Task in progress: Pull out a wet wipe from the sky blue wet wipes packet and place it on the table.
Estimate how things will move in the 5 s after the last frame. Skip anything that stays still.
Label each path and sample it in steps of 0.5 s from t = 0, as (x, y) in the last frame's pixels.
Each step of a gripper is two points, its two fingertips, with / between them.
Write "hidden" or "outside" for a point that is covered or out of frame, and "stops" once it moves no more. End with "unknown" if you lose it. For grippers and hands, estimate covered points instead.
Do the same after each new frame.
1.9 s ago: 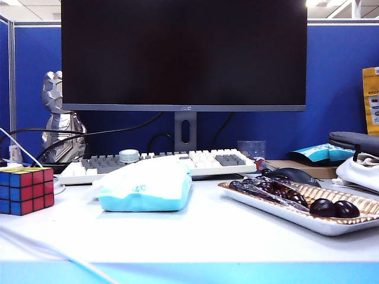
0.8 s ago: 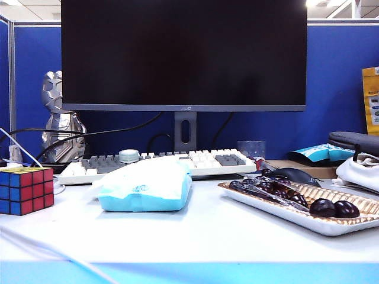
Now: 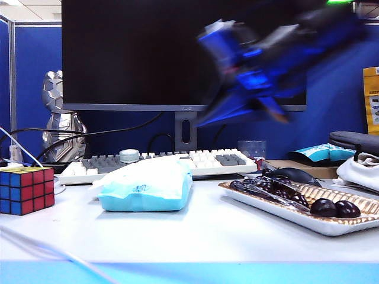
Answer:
white wet wipe: (140, 170) (140, 170) (140, 170) (140, 170) (139, 172) (139, 172) (139, 172) (139, 171) (140, 170) (140, 171) (132, 172)
robot's right gripper: (196, 122)/(197, 123) (158, 153)/(161, 153) (143, 165)/(154, 167) (134, 162)/(144, 164) (132, 172)/(141, 174) (132, 173)/(142, 175) (140, 174)/(142, 174) (131, 135)/(132, 135) (135, 130)/(148, 132) (148, 171)/(157, 171) (134, 178)/(143, 181)

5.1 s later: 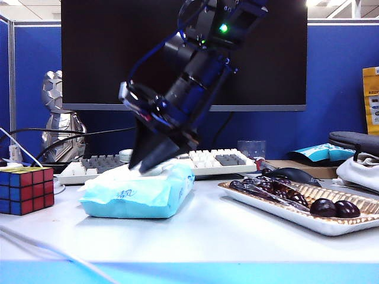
sky blue wet wipes packet: (138, 191) (138, 191) (139, 192) (142, 190) (146, 189) (148, 189) (152, 189) stops
white wet wipe: (131, 173) (131, 172) (131, 174) (135, 173) (141, 171) (145, 171) (151, 168) (162, 151) (180, 125) (205, 117) (221, 127)
robot's right gripper: (129, 173)/(139, 176) (123, 159)/(134, 164) (132, 180)/(142, 181) (133, 174)/(153, 175) (139, 172)/(155, 171) (148, 176)/(160, 174) (162, 177)/(163, 177) (160, 124)/(161, 124) (178, 80)/(179, 80) (204, 73)/(205, 72) (215, 68)/(216, 67)

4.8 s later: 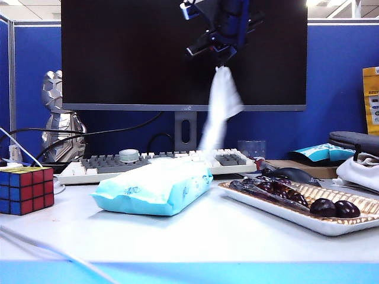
white wet wipe: (220, 112) (223, 147) (229, 167) (229, 177) stops
robot's right gripper: (216, 63)/(217, 62) (214, 102)/(215, 102) (223, 143)/(224, 143) (218, 142)/(232, 136) (226, 59)/(227, 58) outside outside outside outside outside outside

